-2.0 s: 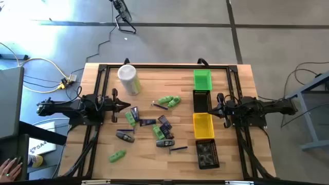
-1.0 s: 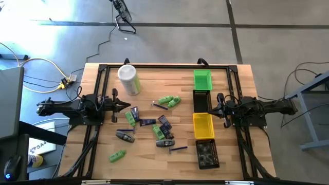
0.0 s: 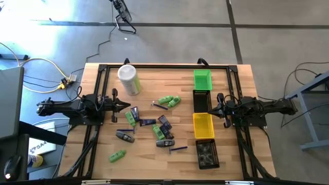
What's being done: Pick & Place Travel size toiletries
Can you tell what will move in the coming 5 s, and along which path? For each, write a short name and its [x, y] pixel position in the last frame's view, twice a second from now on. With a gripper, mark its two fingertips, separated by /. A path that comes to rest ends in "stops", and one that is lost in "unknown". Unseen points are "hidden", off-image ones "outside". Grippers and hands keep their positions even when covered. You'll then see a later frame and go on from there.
robot's right gripper: [208, 112]/[208, 112] [208, 112]/[208, 112] [208, 112]/[208, 112] [208, 112]/[208, 112] [208, 111]/[208, 111] [208, 111]/[208, 111] [209, 111]/[209, 111] [209, 111]/[209, 111] [210, 109]/[210, 109] [209, 103]/[209, 103] [209, 103]/[209, 103]

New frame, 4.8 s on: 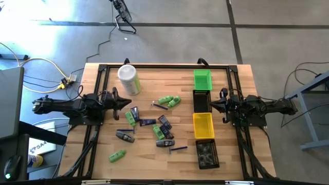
robot's left gripper: [132, 101]/[132, 101] [137, 101]/[137, 101] [142, 104]/[142, 104] [142, 115]/[142, 116] [141, 122]/[141, 122] [140, 120]/[140, 122] [140, 116]/[140, 126] [140, 111]/[141, 122] [142, 111]/[144, 122] [146, 113]/[147, 123] [147, 116]/[148, 126]

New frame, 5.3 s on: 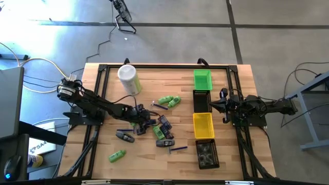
dark blue tube: [148, 122] [148, 121] [148, 120] [149, 118] [150, 116] [152, 112] [154, 106] [156, 102] stops
robot's left gripper: [148, 117]/[149, 127] [148, 118]/[149, 126] [148, 120]/[148, 125] [148, 120]/[149, 124] [150, 116]/[150, 121] [153, 109]/[153, 115] [158, 101]/[158, 107] stops
robot's right gripper: [209, 103]/[209, 103] [209, 103]/[209, 103] [209, 103]/[209, 103] [209, 103]/[209, 103] [209, 103]/[209, 103] [210, 103]/[210, 103] [215, 101]/[215, 101] [206, 100]/[206, 100] [201, 101]/[201, 101] [190, 102]/[190, 102] [178, 102]/[178, 102]

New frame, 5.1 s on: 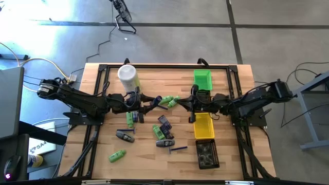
dark blue tube: [156, 102] [156, 102] [156, 102] [158, 102] [161, 102] stops
robot's left gripper: [157, 100]/[158, 105] [157, 100]/[158, 105] [157, 100]/[158, 105] [159, 100]/[160, 105] [164, 100]/[164, 105] stops
robot's right gripper: [176, 101]/[176, 101] [166, 106]/[168, 97] [164, 106]/[164, 95] [163, 106]/[163, 95] [163, 107]/[163, 97] [163, 106]/[163, 95] [163, 105]/[163, 97] stops

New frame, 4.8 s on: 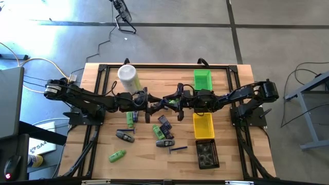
dark blue tube: [162, 103] [162, 103] [170, 96] [177, 89] [199, 81] [205, 79] [204, 79] [203, 80] stops
robot's left gripper: [164, 100]/[165, 106] [163, 97]/[164, 106] [156, 94]/[158, 103] stops
robot's right gripper: [163, 103]/[163, 98] [163, 103]/[163, 98] [163, 98]/[163, 94] [176, 88]/[178, 83] [197, 80]/[201, 76] [200, 75]/[203, 73] [198, 77]/[201, 75] [198, 79]/[201, 77] [198, 78]/[204, 75] [194, 76]/[199, 72] [183, 94]/[184, 91]

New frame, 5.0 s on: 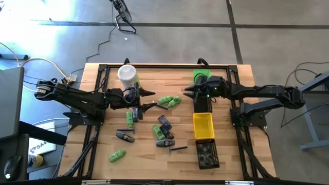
robot's left gripper: [156, 94]/[158, 103] [156, 94]/[158, 104] [155, 95]/[157, 104] [148, 99]/[149, 105] [146, 99]/[147, 102] stops
robot's right gripper: [183, 94]/[184, 91] [181, 101]/[181, 98] [178, 110]/[178, 106] [177, 110]/[177, 106] [176, 108]/[177, 104] [176, 107]/[176, 103] [175, 105]/[175, 101] [172, 105]/[172, 102] [175, 105]/[176, 100] [174, 109]/[175, 99] [176, 110]/[176, 101]

